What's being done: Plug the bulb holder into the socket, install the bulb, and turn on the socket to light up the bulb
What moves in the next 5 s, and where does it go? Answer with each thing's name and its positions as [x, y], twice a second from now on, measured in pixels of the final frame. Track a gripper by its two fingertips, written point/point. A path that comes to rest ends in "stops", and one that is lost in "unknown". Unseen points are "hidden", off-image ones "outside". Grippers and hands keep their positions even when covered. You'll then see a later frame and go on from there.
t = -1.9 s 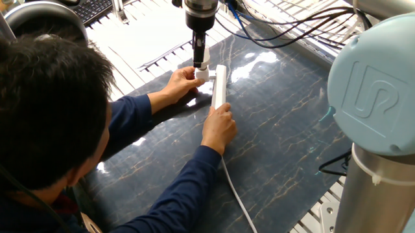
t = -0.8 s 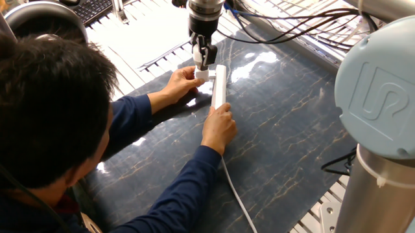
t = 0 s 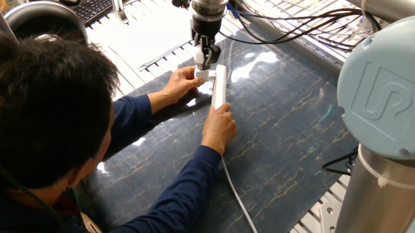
gripper: [206, 68]/[199, 57] [203, 64]/[202, 63] [204, 65]/[204, 65] [204, 67]/[204, 66] [206, 68]/[206, 68] [206, 69]/[206, 69] [205, 69]/[206, 69] [203, 70]/[203, 70] [202, 71]/[204, 70] [196, 71]/[207, 65] [191, 70]/[205, 61]

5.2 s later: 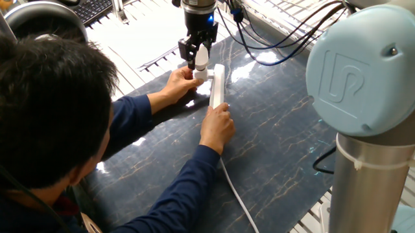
gripper: [191, 68]/[204, 58] [197, 63]/[206, 50] [196, 63]/[204, 50] [195, 64]/[200, 49] [196, 65]/[197, 50] [199, 65]/[196, 50] [202, 66]/[197, 51] [203, 67]/[197, 53] [204, 68]/[198, 56] [202, 64]/[201, 63] [203, 63]/[203, 63]

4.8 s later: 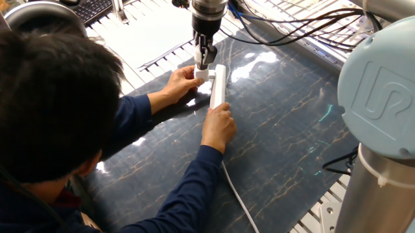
gripper: [202, 63]/[202, 63] [203, 64]/[203, 64] [206, 67]/[206, 67] [206, 68]/[207, 67] [199, 70]/[209, 62] [195, 68]/[206, 58] [192, 67]/[202, 56] [196, 63]/[203, 48] [197, 62]/[201, 46] [197, 65]/[199, 48] [198, 66]/[195, 50]

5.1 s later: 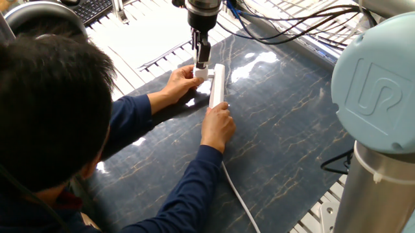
gripper: [199, 67]/[195, 51] [203, 67]/[198, 54] [204, 67]/[199, 54] [203, 66]/[197, 53] [204, 64]/[196, 52] [200, 60]/[199, 60] [201, 62]/[201, 62] [202, 64]/[202, 64] [203, 67]/[203, 67] [200, 67]/[200, 67] [197, 69]/[199, 68]

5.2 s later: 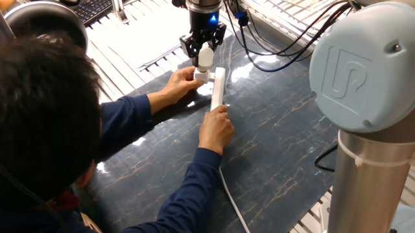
gripper: [194, 70]/[202, 67] [186, 68]/[203, 62] [186, 66]/[205, 57] [185, 65]/[204, 56] [191, 64]/[206, 50] [194, 64]/[203, 47] [194, 64]/[196, 46] [196, 67]/[194, 50] [200, 69]/[196, 53] [199, 64]/[199, 62] [200, 64]/[200, 64]

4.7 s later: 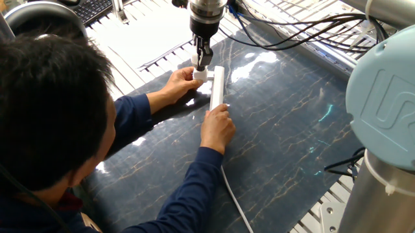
gripper: [200, 63]/[200, 63] [200, 66]/[200, 66] [202, 69]/[202, 69] [201, 67]/[201, 67] [201, 66]/[203, 65] [198, 66]/[209, 61] [189, 64]/[206, 54] [188, 62]/[203, 50] [187, 62]/[197, 47] [189, 63]/[191, 46] [193, 64]/[188, 46]

